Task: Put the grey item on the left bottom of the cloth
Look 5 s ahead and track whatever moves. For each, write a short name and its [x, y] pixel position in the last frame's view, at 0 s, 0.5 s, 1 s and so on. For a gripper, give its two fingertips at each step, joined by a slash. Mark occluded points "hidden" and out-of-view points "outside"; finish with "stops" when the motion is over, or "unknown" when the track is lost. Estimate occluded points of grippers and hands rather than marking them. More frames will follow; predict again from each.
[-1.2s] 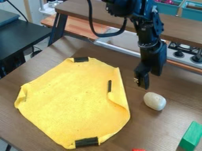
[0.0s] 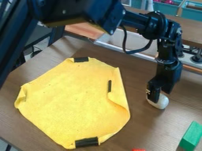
grey oval stone: [157, 100] [159, 100] [158, 100] [147, 96] [132, 89] [117, 82] [100, 83] [82, 87] [63, 91] [50, 92] [42, 92]
black robot gripper: [153, 102]/[167, 92] [156, 104]/[168, 96] [155, 104]/[166, 96] [143, 102]/[154, 92] [128, 95]/[138, 85] [116, 89]/[122, 78] [99, 91]/[104, 78] [81, 95]/[87, 81] [62, 99]/[67, 85] [49, 99]/[55, 85] [41, 99]/[48, 85]

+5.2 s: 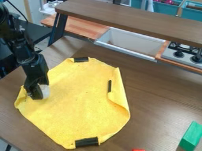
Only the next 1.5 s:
grey oval stone: [39, 92] [38, 95] stops
black robot gripper: [38, 99]/[45, 85] [40, 100]/[48, 85] [44, 88]/[52, 71] [50, 78]/[52, 62]

